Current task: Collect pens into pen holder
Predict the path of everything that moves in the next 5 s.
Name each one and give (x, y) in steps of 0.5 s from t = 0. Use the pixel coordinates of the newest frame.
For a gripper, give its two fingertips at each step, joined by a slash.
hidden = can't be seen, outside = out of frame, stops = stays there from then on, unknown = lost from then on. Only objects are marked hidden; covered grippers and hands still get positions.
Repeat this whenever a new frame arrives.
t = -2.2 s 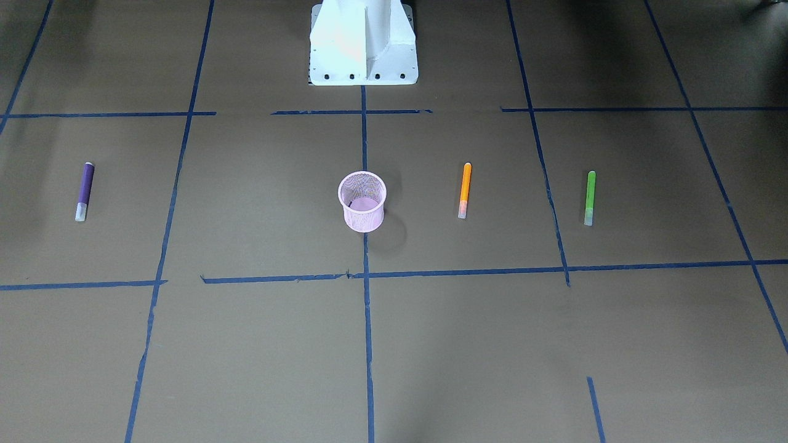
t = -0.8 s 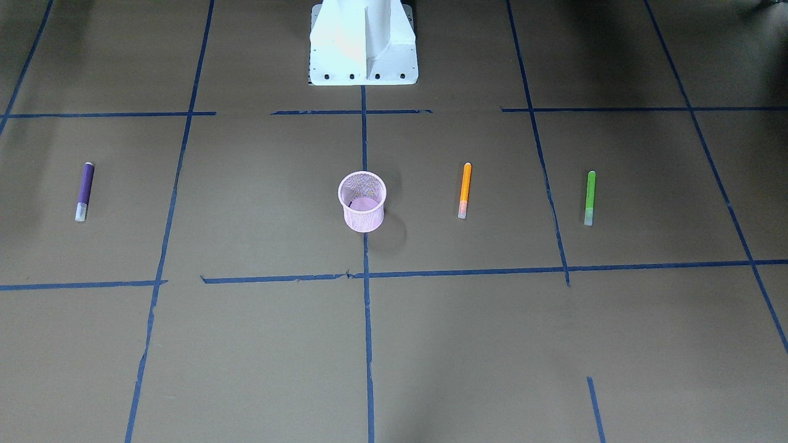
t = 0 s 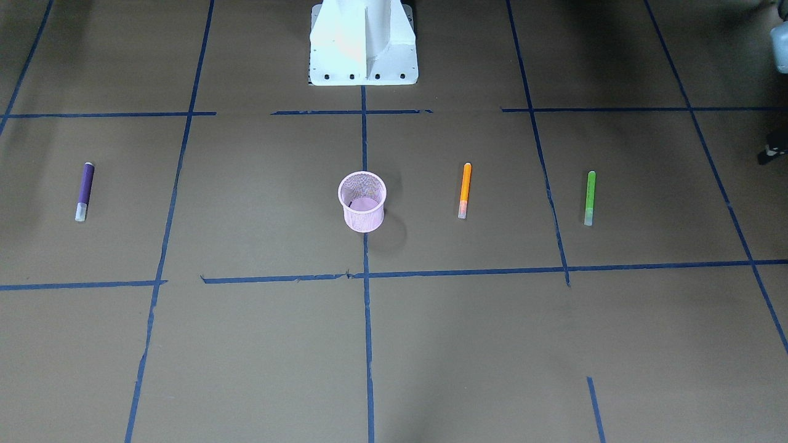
green highlighter pen: (590, 198) (590, 198) (590, 198) (590, 198) (590, 198) (590, 198) (590, 198) (590, 198) (590, 198) (580, 199) (548, 201)
robot's left gripper: outside/(763, 161) (722, 193)/(678, 176) (674, 195)/(632, 177) (628, 204)/(588, 187) (622, 211)/(583, 195) (615, 214)/(581, 200) (606, 209)/(575, 197) (602, 206)/(578, 197) (601, 205)/(580, 198) (596, 204)/(584, 200) (583, 204)/(576, 201)

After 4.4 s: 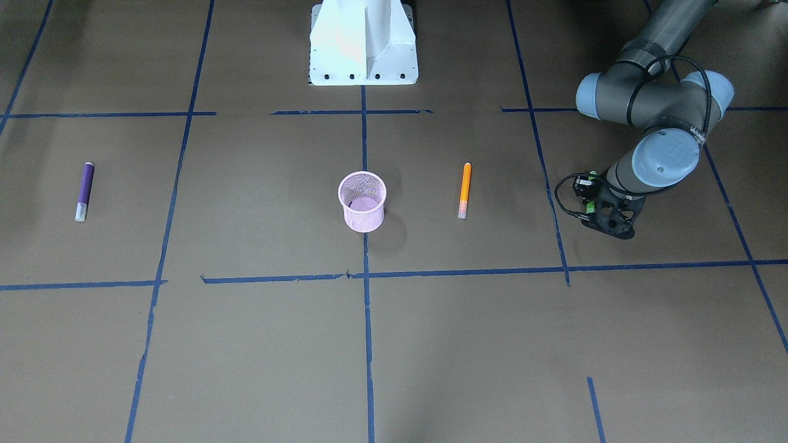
green highlighter pen: (590, 198) (558, 200) (525, 203) (483, 202) (418, 196) (387, 195) (374, 199) (361, 202) stops
robot's left gripper: (598, 204)/(584, 199) (589, 203)/(582, 201) (551, 205)/(544, 202) (482, 206)/(473, 202) (419, 203)/(410, 200) (375, 196)/(366, 193) (363, 193)/(353, 190) (372, 190)/(336, 181) (408, 206)/(357, 195) (487, 228)/(436, 220) (508, 229)/(458, 224)

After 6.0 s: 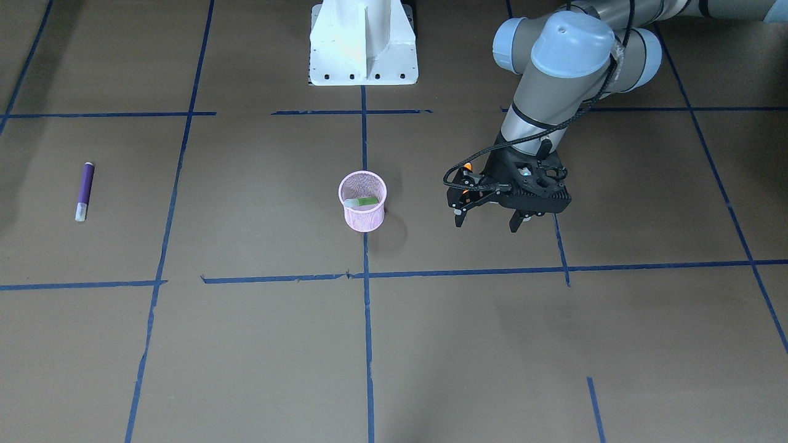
yellow highlighter pen: hidden hidden hidden hidden hidden hidden (187, 197) (297, 185) (343, 183) (352, 185) (362, 188)
robot's right gripper: outside outside outside outside outside (41, 203)/(30, 207) (218, 195)/(208, 198) (325, 177)/(315, 180) (360, 182)/(351, 185) (370, 185)/(361, 187) (370, 188)/(361, 191)

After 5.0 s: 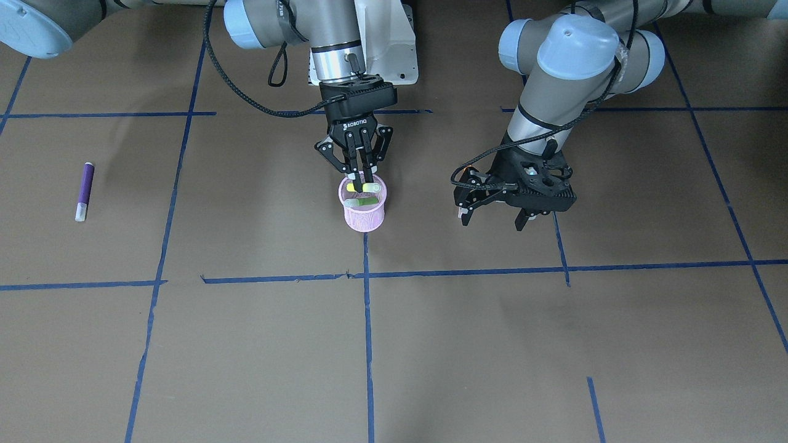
robot's left gripper: (515, 228)/(465, 223) (514, 227)/(465, 222) (498, 211)/(453, 210) (483, 188)/(442, 184) (484, 190)/(448, 181) (478, 193)/(447, 184) (476, 199)/(448, 191) (475, 200)/(453, 194) (474, 200)/(456, 195) (468, 198)/(461, 196) (456, 190)/(448, 188)
robot's right gripper: (370, 188)/(361, 190) (380, 180)/(357, 188) (379, 169)/(354, 179) (331, 177)/(303, 188) (296, 177)/(267, 187) (286, 173)/(256, 183) stops

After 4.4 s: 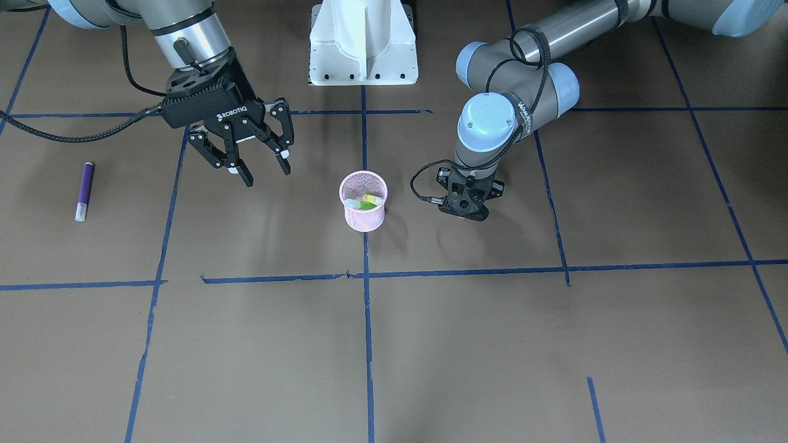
orange highlighter pen: hidden hidden hidden (405, 193) (377, 194) (372, 192) stops
robot's left gripper: (468, 199)/(462, 197) (461, 195)/(454, 192) (436, 188)/(427, 185) (404, 193)/(395, 191) (383, 199)/(373, 197) (377, 202)/(366, 201) (390, 195)/(345, 188) (398, 201)/(348, 192) (451, 224)/(404, 219) (480, 228)/(435, 226) (485, 228)/(440, 226)
robot's right gripper: (287, 172)/(253, 183) (287, 171)/(253, 182) (281, 170)/(246, 181) (273, 173)/(238, 184) (269, 173)/(234, 184) (258, 178)/(224, 187) (232, 185)/(196, 192) (204, 193)/(163, 198) (147, 194)/(109, 196) (97, 196)/(63, 198) (83, 204)/(51, 203)

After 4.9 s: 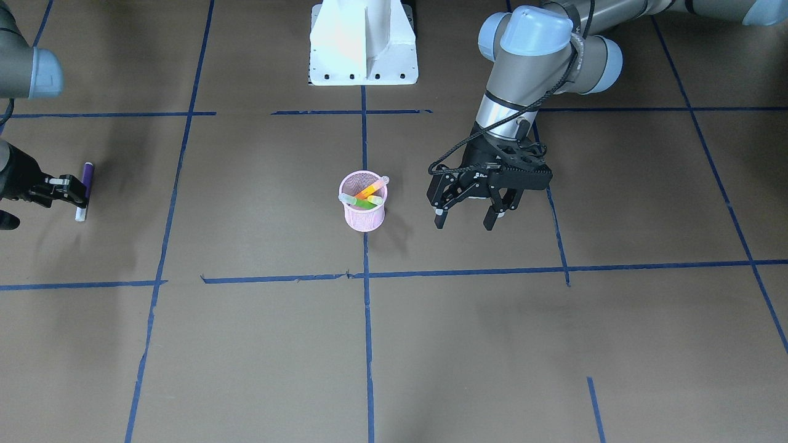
purple highlighter pen: (85, 192) (85, 192) (85, 191) (86, 190) (87, 189) (115, 187) (199, 182) (286, 177) (330, 173) (351, 178) (359, 188)
robot's left gripper: (484, 228)/(439, 227) (485, 228)/(439, 226) (483, 226)/(438, 224) (483, 224)/(437, 222) (482, 223)/(437, 221) (481, 220)/(435, 217) (483, 220)/(436, 217) (489, 223)/(443, 220) (510, 221)/(465, 219) stops
robot's right gripper: (86, 203)/(53, 203) (78, 207)/(48, 206) (98, 202)/(69, 202) (92, 196)/(78, 196) (89, 194)/(81, 194) (114, 186)/(106, 187) (202, 189)/(193, 192) (307, 172)/(298, 175) (350, 166)/(341, 169) (355, 183)/(345, 185) (360, 184)/(350, 186)

